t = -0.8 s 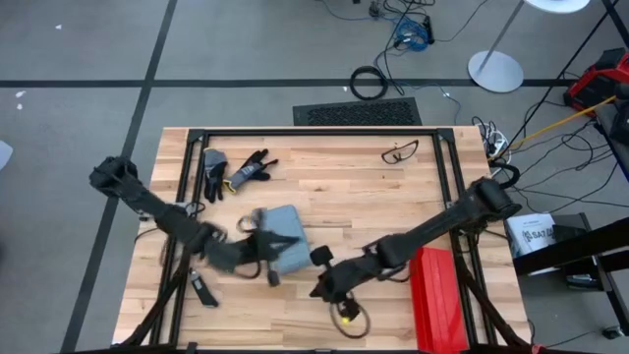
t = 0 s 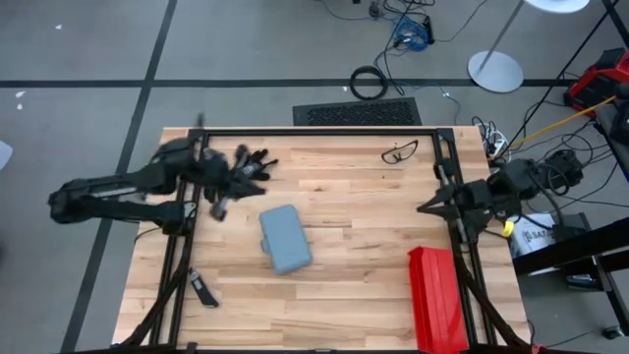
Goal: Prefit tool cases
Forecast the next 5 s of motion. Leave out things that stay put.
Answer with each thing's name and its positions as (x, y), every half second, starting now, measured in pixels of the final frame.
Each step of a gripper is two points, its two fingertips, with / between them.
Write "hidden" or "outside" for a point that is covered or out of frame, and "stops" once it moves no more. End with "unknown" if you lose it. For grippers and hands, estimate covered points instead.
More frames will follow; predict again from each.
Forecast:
robot's left gripper: (272, 193)/(272, 193) (239, 210)/(239, 210) (257, 208)/(257, 208) stops
robot's right gripper: (416, 211)/(416, 211) (415, 208)/(415, 208) (399, 205)/(399, 205) (393, 210)/(393, 210) (393, 204)/(393, 204) stops

